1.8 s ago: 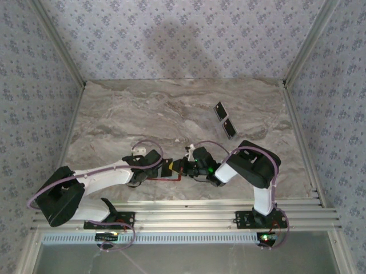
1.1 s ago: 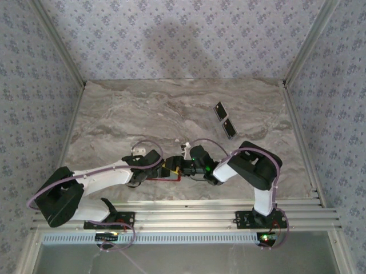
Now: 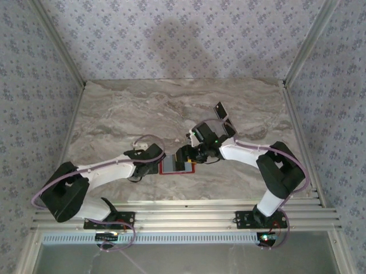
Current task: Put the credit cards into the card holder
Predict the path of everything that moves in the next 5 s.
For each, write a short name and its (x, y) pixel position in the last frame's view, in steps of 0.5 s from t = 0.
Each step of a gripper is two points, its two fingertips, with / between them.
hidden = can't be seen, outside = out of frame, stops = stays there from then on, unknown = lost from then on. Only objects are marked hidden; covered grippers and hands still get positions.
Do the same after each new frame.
black credit card: (180, 163) (180, 163) (178, 163) (174, 163) (174, 163) (172, 163) (169, 163) stops
robot's right gripper: (177, 159)/(187, 160) (185, 160)/(187, 160) (183, 163)/(184, 162) (176, 162)/(177, 162) (181, 158)/(182, 158) (181, 162)/(181, 162) (175, 162)/(176, 162) (177, 163)/(178, 163) (182, 164)/(183, 164) (174, 161)/(175, 161) (175, 163)/(175, 163)

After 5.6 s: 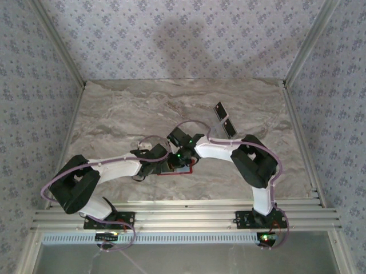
robot's left gripper: (133, 166)/(153, 165) (133, 166)/(153, 165) (133, 166)/(153, 165) (133, 165)/(153, 165) (128, 160)/(149, 155) (136, 161)/(154, 155) (137, 161)/(155, 155) (137, 162)/(155, 155) (137, 162)/(155, 156) (138, 163)/(156, 158) (140, 161)/(159, 157)
robot's right gripper: (171, 167)/(171, 167) (176, 165)/(177, 165) (177, 167)/(177, 167) (174, 167)/(174, 167) (177, 158)/(190, 156) (183, 165)/(197, 161) (188, 162)/(201, 159) (194, 159)/(205, 158) (190, 158)/(203, 156) (200, 157)/(204, 157) (201, 156)/(202, 156)

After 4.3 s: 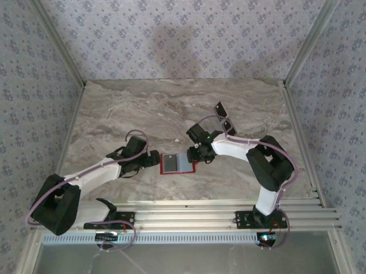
red card holder: (178, 163) (180, 162) (182, 162) (180, 162) (179, 163) (181, 162) (186, 162) stops
robot's left gripper: (138, 163)/(156, 158) (138, 162)/(156, 157) (148, 160)/(167, 157) (159, 157)/(177, 155) (162, 155)/(180, 153) (166, 151)/(183, 149) (179, 151)/(194, 149) (185, 153)/(200, 150) (185, 155)/(201, 151) stops
robot's right gripper: (192, 158)/(203, 157) (202, 157)/(202, 157) (200, 156)/(201, 156) (199, 158)/(200, 158) (198, 158)/(199, 158) (198, 158)/(199, 158) (196, 157)/(200, 158) (200, 156)/(205, 157) (206, 158)/(212, 159) (201, 158)/(208, 159) (200, 158)/(208, 159)

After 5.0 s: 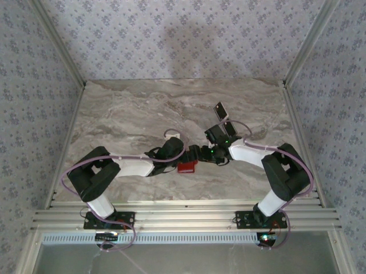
robot's left gripper: (182, 155)/(198, 151) (176, 151)/(192, 146) (156, 160)/(175, 159) (158, 167)/(177, 168) (160, 167)/(179, 169) (160, 167)/(179, 169) (159, 167)/(178, 169) (158, 168)/(178, 169) (158, 168)/(178, 169) (155, 170)/(174, 171) (152, 171)/(172, 172)
robot's right gripper: (200, 158)/(207, 159) (195, 157)/(202, 158) (191, 155)/(199, 156) (191, 156)/(199, 158) (197, 156)/(205, 158) (191, 154)/(199, 156) (193, 156)/(200, 157) (199, 156)/(207, 158) (192, 157)/(200, 159) (194, 157)/(201, 159) (196, 157)/(203, 159)

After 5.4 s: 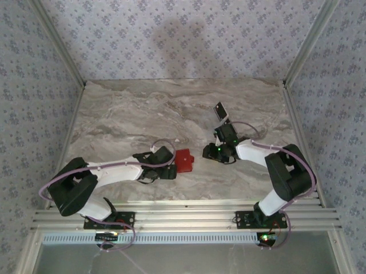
red card holder: (183, 161) (183, 161) (183, 161) (182, 163) (182, 165) (183, 167) (183, 168) (184, 167) (186, 164) (191, 164) (193, 164)
robot's left gripper: (151, 171)/(171, 172) (149, 172)/(168, 173) (149, 171)/(169, 172) (149, 170)/(169, 171) (149, 170)/(169, 171) (149, 170)/(169, 171) (149, 169)/(169, 170) (149, 168)/(169, 169) (152, 167)/(171, 168) (159, 164)/(179, 166) (159, 164)/(179, 166)
robot's right gripper: (205, 155)/(212, 158) (196, 152)/(204, 152) (185, 156)/(193, 155) (185, 162)/(191, 161) (187, 167)/(188, 167) (189, 169)/(192, 169) (188, 172)/(191, 172) (189, 174)/(190, 174) (193, 159)/(193, 159) (198, 156)/(203, 156) (200, 158)/(208, 160)

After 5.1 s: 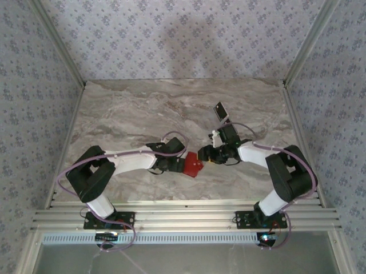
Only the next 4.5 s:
robot's left gripper: (159, 164)/(179, 166) (163, 165)/(183, 168) (157, 157)/(178, 158) (148, 145)/(168, 143) (146, 147)/(166, 145) (146, 147)/(166, 145) (145, 149)/(165, 147) (144, 150)/(164, 148) (144, 151)/(164, 149) (144, 155)/(164, 153)
robot's right gripper: (198, 158)/(205, 160) (188, 150)/(195, 152) (195, 152)/(204, 152) (193, 156)/(201, 154) (194, 157)/(200, 154) (197, 156)/(198, 156) (195, 156)/(200, 154) (193, 159)/(198, 157) (197, 158)/(197, 158) (194, 156)/(194, 156)

